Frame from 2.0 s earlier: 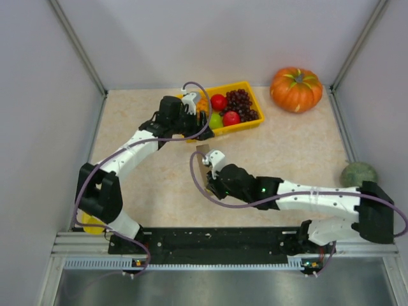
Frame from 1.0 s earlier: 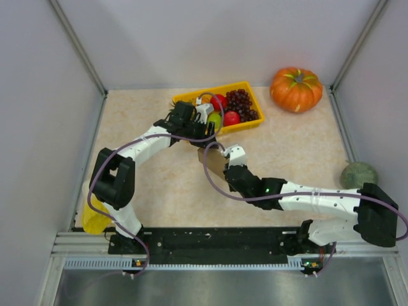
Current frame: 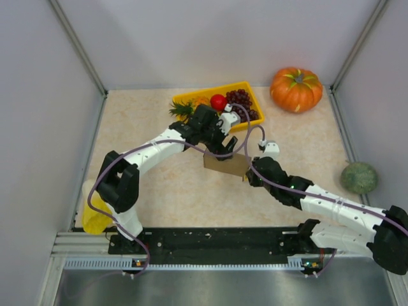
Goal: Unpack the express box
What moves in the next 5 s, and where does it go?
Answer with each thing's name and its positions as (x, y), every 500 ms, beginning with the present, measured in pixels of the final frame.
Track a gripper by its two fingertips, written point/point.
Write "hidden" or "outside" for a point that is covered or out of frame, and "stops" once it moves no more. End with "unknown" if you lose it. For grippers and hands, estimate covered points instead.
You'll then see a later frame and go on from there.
brown cardboard box: (226, 164) (226, 164) (223, 168) (217, 176) (218, 179) (218, 178) (218, 179) stops
yellow utility knife: (253, 177) (257, 177) (261, 172) (264, 166) (259, 161) (255, 158) (254, 158) (254, 158) (255, 159) (256, 161) (258, 163)
left gripper: (220, 160)/(232, 154) (222, 167)/(236, 160) (219, 177)/(233, 168) (213, 185)/(227, 175) (215, 187)/(231, 177) (215, 184)/(231, 174) stops
right gripper: (247, 180)/(247, 174) (252, 179)/(250, 174) (257, 175)/(255, 170) (259, 169)/(258, 164) (254, 164)/(252, 158) (250, 160)/(248, 155) (248, 159)/(247, 154) (249, 160)/(247, 155) (249, 160)/(248, 155) (249, 162)/(249, 157) (251, 164)/(250, 159)

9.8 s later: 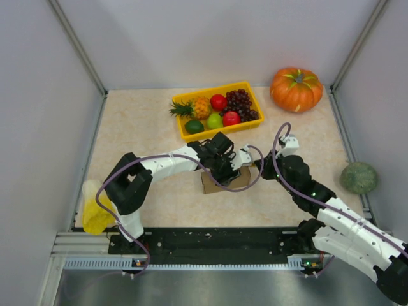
yellow utility knife: (263, 165) (264, 166) (265, 167) (265, 168) (271, 164) (278, 164) (286, 170) (292, 174) stops
left gripper: (224, 186)/(238, 176) (224, 186)/(239, 176) (224, 186)/(239, 176) (224, 186)/(239, 176) (223, 185)/(239, 174) (219, 185)/(237, 173) (214, 178)/(232, 164) (207, 172)/(220, 160) (212, 200)/(221, 194) (212, 193)/(219, 189) (212, 176)/(215, 172)
right gripper: (256, 166)/(256, 161) (257, 167)/(256, 162) (258, 168)/(257, 163) (258, 169)/(257, 164) (266, 166)/(264, 161) (272, 167)/(270, 162) (281, 170)/(274, 163) (282, 160)/(273, 153) (245, 142)/(238, 140) (237, 157)/(230, 154) (234, 164)/(229, 162)

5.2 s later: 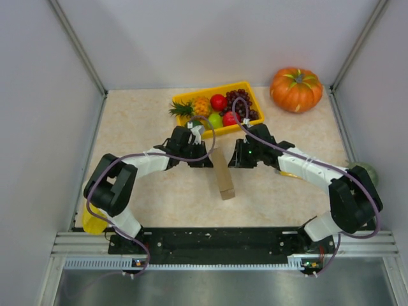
brown cardboard box: (222, 174) (213, 176) (209, 177) (208, 177) (206, 177) (206, 177) stops
left gripper: (212, 167)/(213, 164) (202, 169)/(205, 166) (182, 170)/(186, 166) (189, 170)/(194, 167) (195, 175)/(198, 172) (194, 175)/(198, 173) (192, 177)/(196, 173) (189, 177)/(194, 172) (187, 175)/(191, 172) (180, 178)/(184, 176) (183, 180)/(189, 177)
right gripper: (233, 168)/(228, 166) (223, 168)/(215, 168) (216, 165)/(207, 163) (218, 171)/(211, 170) (218, 173)/(214, 172) stops

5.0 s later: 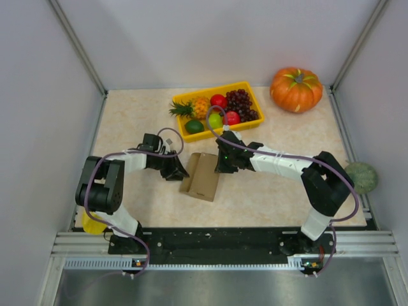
brown cardboard box: (203, 177) (203, 176) (202, 162) (201, 162) (196, 163) (199, 163) (204, 166) (204, 168) (204, 172) stops
zigzag-patterned sponge: hidden hidden hidden hidden (195, 163) (199, 163) (208, 170) (211, 174) (213, 178) stops
left gripper: (183, 180)/(189, 177) (189, 177)/(190, 176) (187, 162)/(188, 161) (188, 162)/(189, 161) (186, 161)/(187, 160) (188, 159)/(189, 158) (191, 159)/(192, 158) (190, 161)/(191, 160) (182, 168)/(184, 166) (176, 173)/(177, 171) (182, 171)/(183, 170)
right gripper: (217, 173)/(214, 171) (219, 172)/(215, 170) (229, 167)/(220, 165) (215, 161)/(203, 161) (212, 168)/(203, 167) (217, 171)/(211, 170) (225, 179)/(219, 177) (227, 181)/(221, 179) (231, 178)/(225, 176) (234, 171)/(227, 170) (231, 158)/(222, 155)

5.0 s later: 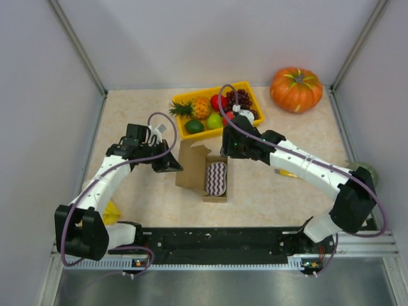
right gripper: (231, 157)/(222, 155) (227, 165)/(217, 164) (228, 172)/(215, 170) (228, 174)/(216, 173) (226, 174)/(219, 173) (227, 169)/(219, 169) (231, 169)/(216, 168) (236, 175)/(216, 174) (237, 175)/(214, 176) (229, 175)/(221, 175) (229, 173)/(222, 173)

